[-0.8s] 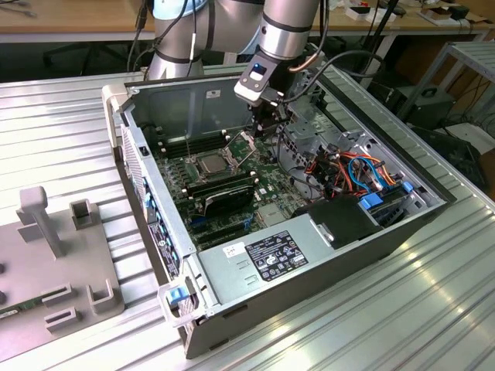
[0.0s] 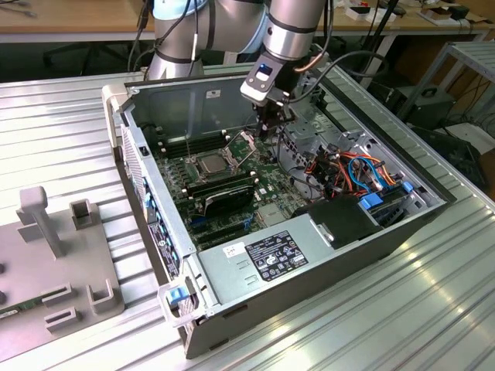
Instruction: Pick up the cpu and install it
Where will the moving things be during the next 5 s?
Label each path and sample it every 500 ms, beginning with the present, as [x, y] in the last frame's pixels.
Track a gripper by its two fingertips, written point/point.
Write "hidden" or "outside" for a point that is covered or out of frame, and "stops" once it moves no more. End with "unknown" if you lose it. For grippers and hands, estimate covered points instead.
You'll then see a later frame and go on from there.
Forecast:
gripper: [262, 139]/[261, 139] [262, 141]/[262, 141] [261, 144]/[261, 143] [261, 144]/[261, 144] [260, 143]/[260, 143] [258, 143]/[258, 143] [258, 143]/[258, 143] [256, 143]/[256, 143] [252, 143]/[252, 143] [245, 144]/[245, 144] [241, 145]/[241, 144]

